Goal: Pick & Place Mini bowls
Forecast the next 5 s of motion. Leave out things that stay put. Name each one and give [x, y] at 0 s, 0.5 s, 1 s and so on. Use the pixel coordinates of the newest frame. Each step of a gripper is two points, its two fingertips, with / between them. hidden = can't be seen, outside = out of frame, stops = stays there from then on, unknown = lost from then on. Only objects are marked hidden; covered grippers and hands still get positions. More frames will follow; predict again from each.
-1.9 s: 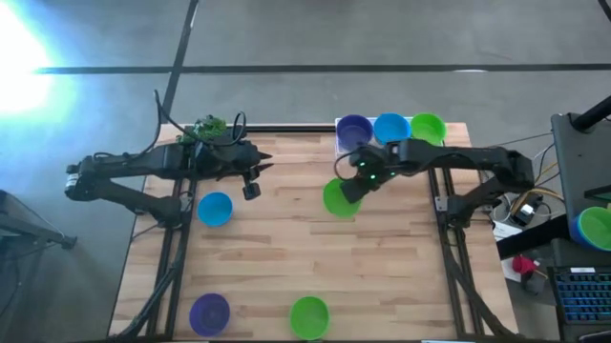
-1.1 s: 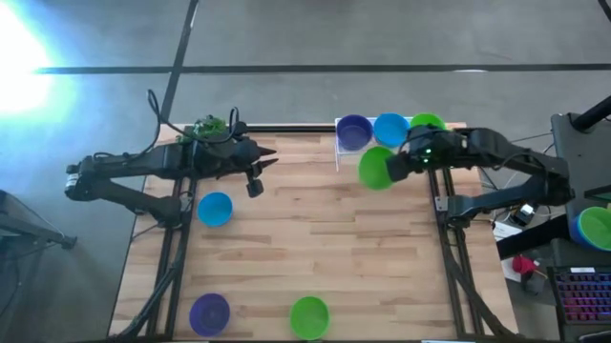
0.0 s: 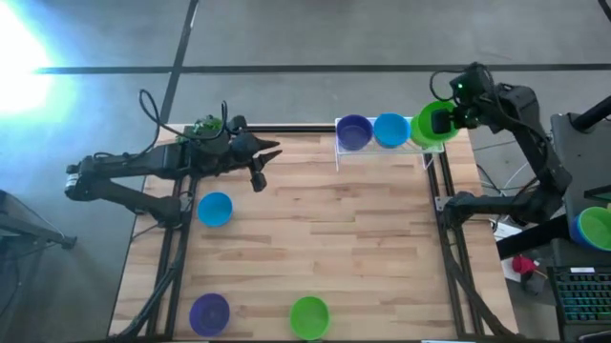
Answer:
green mini bowl: [439, 121] [431, 121] [430, 122] stops
robot's left gripper: [279, 144]/[282, 150] [277, 133]/[280, 140] [275, 130]/[278, 136] [275, 130]/[278, 136] [275, 130]/[278, 136] [275, 130]/[278, 136] [275, 130]/[278, 136] [275, 130]/[278, 136] [274, 134]/[277, 140] [247, 159]/[251, 163] [232, 178]/[237, 181]
robot's right gripper: [457, 118]/[457, 118] [449, 119]/[449, 119] [448, 121]/[448, 121] [446, 123]/[447, 123] [445, 123]/[447, 123] [442, 123]/[448, 122] [450, 123]/[451, 123] [440, 129]/[440, 129] [451, 117]/[452, 117] [453, 123]/[453, 123] [447, 127]/[447, 127]

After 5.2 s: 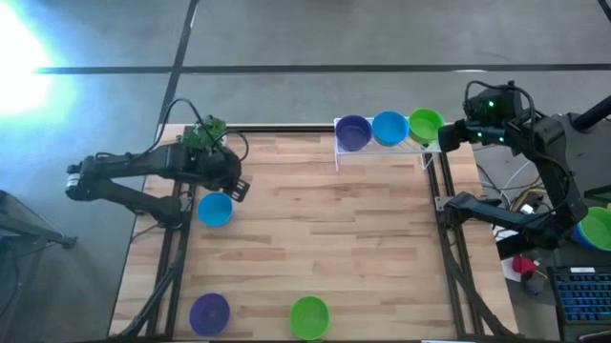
blue mini bowl: [215, 209] [215, 209] [219, 207] [223, 205] [227, 203] [240, 189] [260, 155] [303, 120] [308, 116] [314, 111] [313, 113]
robot's left gripper: [231, 180]/[237, 183] [227, 198]/[234, 200] [232, 211]/[239, 213] [229, 215]/[232, 216] [244, 206]/[244, 206] [253, 193]/[253, 193] [270, 168]/[270, 168] [307, 141]/[307, 141] [312, 135]/[312, 135] [312, 134]/[312, 134] [307, 129]/[307, 129]
robot's right gripper: [447, 127]/[447, 127] [447, 127]/[447, 127] [447, 127]/[447, 127] [447, 125]/[447, 125] [446, 125]/[447, 125] [446, 125]/[446, 125] [446, 125]/[446, 125] [446, 125]/[446, 125] [410, 115]/[410, 115] [379, 126]/[379, 124] [353, 106]/[355, 100]

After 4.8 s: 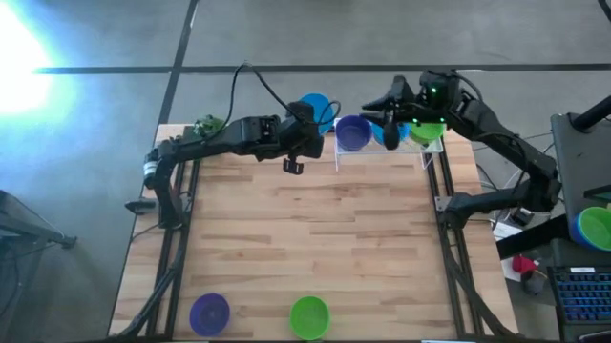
blue mini bowl: [315, 113] [309, 113] [307, 112] [307, 113] [307, 113] [307, 115] [307, 116] [309, 116] [321, 110] [346, 98] [379, 110]
robot's left gripper: [311, 134]/[311, 134] [305, 132]/[305, 132] [303, 130]/[303, 130] [303, 132]/[303, 132] [302, 130]/[302, 130] [303, 130]/[303, 130] [303, 130]/[303, 131] [302, 130]/[302, 132] [304, 130]/[302, 137] [301, 129]/[302, 137] [290, 119]/[294, 127]
robot's right gripper: [362, 115]/[363, 109] [336, 108]/[338, 102] [327, 110]/[328, 103] [322, 109]/[324, 104] [323, 108]/[325, 104] [324, 107]/[324, 107] [324, 107]/[324, 107] [324, 107]/[324, 107] [334, 97]/[334, 97] [357, 88]/[357, 88] [392, 98]/[392, 98]

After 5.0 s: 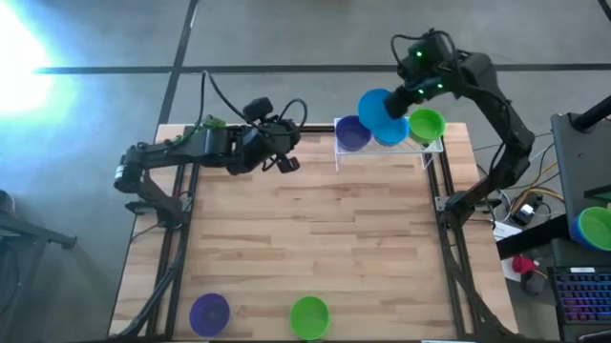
blue mini bowl: [379, 110] [396, 119] [392, 124] [392, 126] stops
robot's left gripper: [290, 119]/[294, 127] [286, 113]/[291, 120] [276, 105]/[281, 112] [271, 102]/[277, 109] [271, 102]/[277, 110] [255, 137]/[258, 145] [248, 203]/[248, 211] [229, 259]/[227, 267] [217, 285]/[215, 293] [220, 291]/[218, 298] [221, 295]/[219, 303]
robot's right gripper: [392, 98]/[392, 98] [410, 107]/[410, 107] [405, 113]/[405, 112] [404, 114]/[405, 114] [403, 114]/[408, 111] [414, 110]/[418, 108] [421, 119]/[424, 116] stops

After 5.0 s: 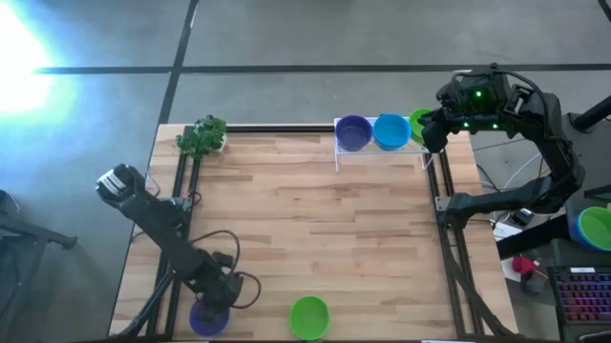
purple mini bowl: [209, 314] [217, 317] [240, 286] [282, 201] [311, 150] [320, 138] [330, 118] [331, 109] [332, 106] [336, 107] [340, 108]
robot's left gripper: [221, 295]/[219, 303] [221, 299]/[221, 300] [239, 267]/[239, 267] [272, 187]/[272, 187] [299, 139]/[299, 139] [309, 126]/[309, 126] [314, 103]/[314, 103] [317, 96]/[317, 96] [311, 92]/[311, 92] [318, 98]/[318, 98] [321, 100]/[321, 100]
robot's right gripper: [418, 121]/[420, 118] [418, 121]/[421, 118] [417, 121]/[420, 117] [417, 121]/[420, 117] [417, 121]/[420, 117] [414, 123]/[416, 120] [383, 119]/[386, 109] [351, 113]/[354, 102] [348, 110]/[351, 99] [350, 103]/[354, 93] [355, 94]/[355, 93]

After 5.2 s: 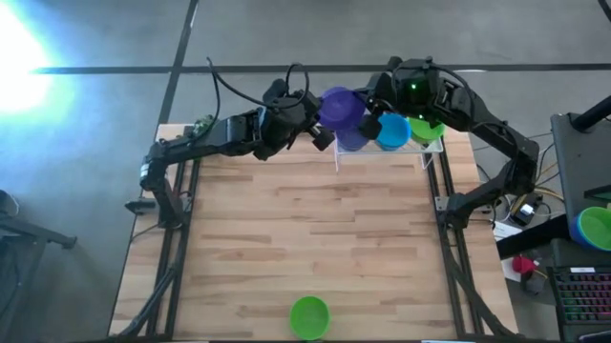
purple mini bowl: [341, 109] [342, 111] [357, 103] [356, 111] [355, 120] [354, 129] stops
robot's left gripper: [321, 100]/[321, 100] [320, 99]/[323, 102] [317, 99]/[324, 107] [318, 102]/[325, 110] [318, 102]/[325, 110] [318, 102]/[325, 110] [318, 103]/[325, 111] [318, 103]/[325, 111] [318, 103]/[325, 111] [317, 103]/[324, 111] [308, 167]/[309, 176]
robot's right gripper: [354, 94]/[354, 94] [354, 94]/[354, 94] [365, 89]/[365, 89] [368, 101]/[368, 101] [363, 112]/[363, 112] [363, 117]/[365, 113] [369, 111]/[374, 106] [369, 115]/[373, 110] [371, 112]/[373, 109] [372, 119]/[374, 116] [388, 115]/[390, 111]

